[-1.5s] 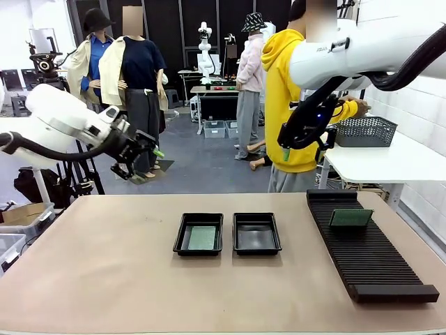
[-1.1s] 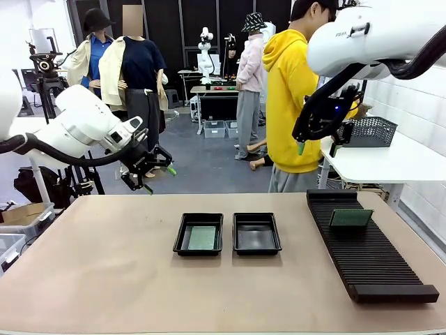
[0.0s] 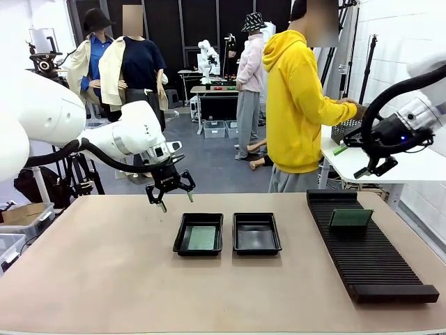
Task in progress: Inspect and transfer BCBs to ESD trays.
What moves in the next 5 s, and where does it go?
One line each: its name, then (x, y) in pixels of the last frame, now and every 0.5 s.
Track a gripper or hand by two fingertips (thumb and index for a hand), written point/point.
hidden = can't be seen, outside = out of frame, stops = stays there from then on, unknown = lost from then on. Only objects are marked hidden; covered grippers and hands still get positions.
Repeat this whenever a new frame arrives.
black plastic tray: (199, 234) (199, 234) (199, 234) (199, 234) (199, 234) (198, 234) (196, 234) (194, 235) (193, 235) (186, 236) (157, 239)
green circuit board: (202, 238) (202, 238) (202, 238) (202, 238) (202, 238) (202, 238) (199, 238) (197, 239) (196, 239) (189, 240) (162, 245)
hand on the right: (366, 107)/(370, 110) (364, 106)/(369, 108) (363, 104)/(369, 107) (363, 105)/(368, 106) (361, 102)/(366, 101) (361, 105)/(365, 106) (358, 107)/(362, 110) (354, 107)/(359, 110) (345, 114)/(350, 117) (324, 147)/(325, 154) (295, 170)/(292, 177)
hand on the left: (350, 99)/(357, 103) (349, 100)/(356, 103) (348, 102)/(354, 104) outside outside (351, 101)/(357, 103) (353, 96)/(358, 99) (345, 91)/(349, 96) outside (324, 98)/(328, 105) outside
robot's left gripper: (191, 200)/(167, 210) (195, 209)/(170, 218) (192, 222)/(167, 230) (189, 229)/(163, 234) (188, 231)/(162, 234) (185, 233)/(168, 234) (180, 235)/(175, 235) (179, 235)/(178, 235) (179, 235)/(178, 235) (174, 232)/(173, 232) (144, 236)/(143, 236)
robot's right gripper: (354, 177)/(334, 155) (349, 175)/(338, 149) (350, 173)/(341, 145) (349, 172)/(341, 144) (349, 172)/(341, 144) (349, 172)/(341, 144) (349, 172)/(341, 144) (349, 172)/(341, 144) (349, 172)/(341, 144) (357, 177)/(352, 148) (357, 177)/(352, 148)

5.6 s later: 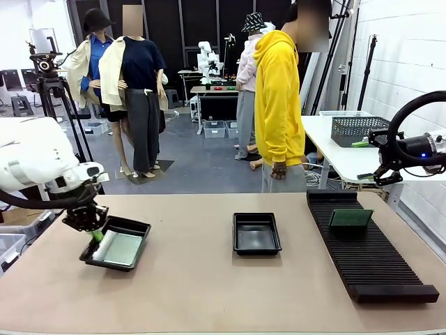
black plastic tray: (116, 243) (82, 235) (75, 229) (76, 229) (69, 230) (62, 231) (58, 232) (57, 233) (57, 235) stops
green circuit board: (123, 249) (89, 241) (83, 234) (84, 234) (76, 236) (69, 237) (64, 237) (64, 238) stops
hand on the right: (284, 173)/(281, 179) (288, 172)/(284, 179) (295, 176)/(291, 183) (298, 177)/(294, 184) (300, 177)/(296, 184) (302, 178)/(299, 184) stops
robot's left gripper: (101, 240)/(100, 240) (67, 233)/(66, 233) (57, 227)/(56, 227) (58, 227)/(57, 227) (54, 229)/(54, 229) (41, 230)/(40, 230) (40, 229)/(39, 229) (39, 231)/(38, 231) (43, 229)/(36, 232) (45, 218)/(28, 224) (47, 210)/(24, 219)

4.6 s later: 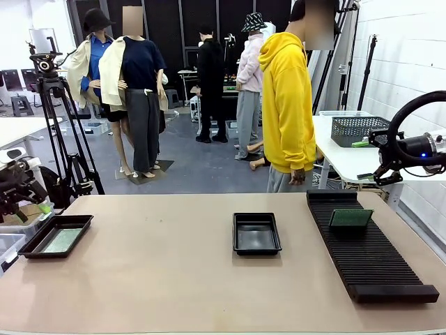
robot's left gripper: (46, 214)/(27, 222) (47, 211)/(24, 220) (47, 211)/(24, 220) (47, 211)/(24, 220) (47, 201)/(28, 211) (17, 178)/(14, 195) (12, 169)/(16, 192) (4, 165)/(8, 190) stops

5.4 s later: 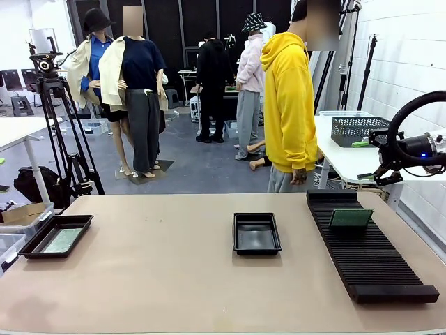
robot's right gripper: (357, 177)/(353, 147) (343, 174)/(335, 148) (348, 183)/(339, 168) (348, 180)/(347, 175) (353, 175)/(358, 178) (356, 180)/(366, 191) (354, 181)/(364, 196) (355, 181)/(364, 195) (355, 181)/(364, 195) (354, 182)/(363, 197) (354, 190)/(363, 207)

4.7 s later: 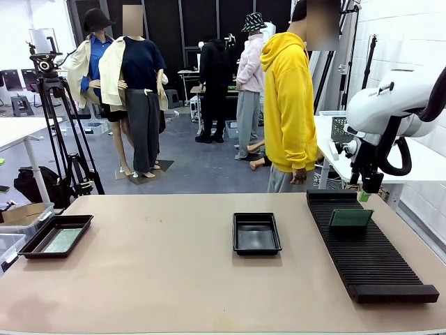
green circuit board: (351, 218) (351, 218) (351, 218) (351, 218) (351, 217) (349, 216) (349, 215) (349, 215) (348, 205) (346, 197) (344, 193)
robot's right gripper: (354, 184)/(362, 200) (354, 192)/(362, 209) (351, 197)/(358, 214) (348, 201)/(356, 217) (348, 203)/(355, 217) (348, 210)/(351, 217) (351, 216)/(351, 217) (351, 216)/(351, 216) (350, 205)/(350, 205) (349, 195)/(349, 195) (347, 192)/(347, 192)

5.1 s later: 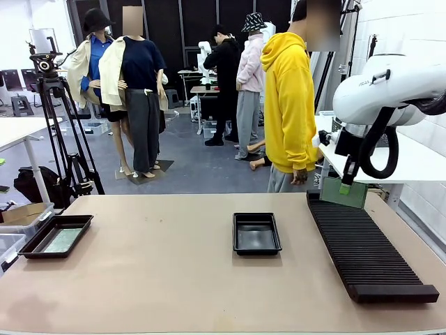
green circuit board: (344, 193) (318, 202) (288, 218) (274, 219) (260, 220) (255, 221) (255, 221) (254, 220) (250, 217) (253, 223) (254, 226)
robot's right gripper: (344, 192)/(344, 193) (318, 202)/(318, 202) (290, 217)/(289, 217) (270, 218)/(269, 218) (259, 220)/(258, 220) (255, 218)/(254, 218) (256, 218)/(255, 218) (254, 218)/(254, 218) (250, 215)/(249, 215) (253, 222)/(252, 221) (253, 223)/(253, 223)

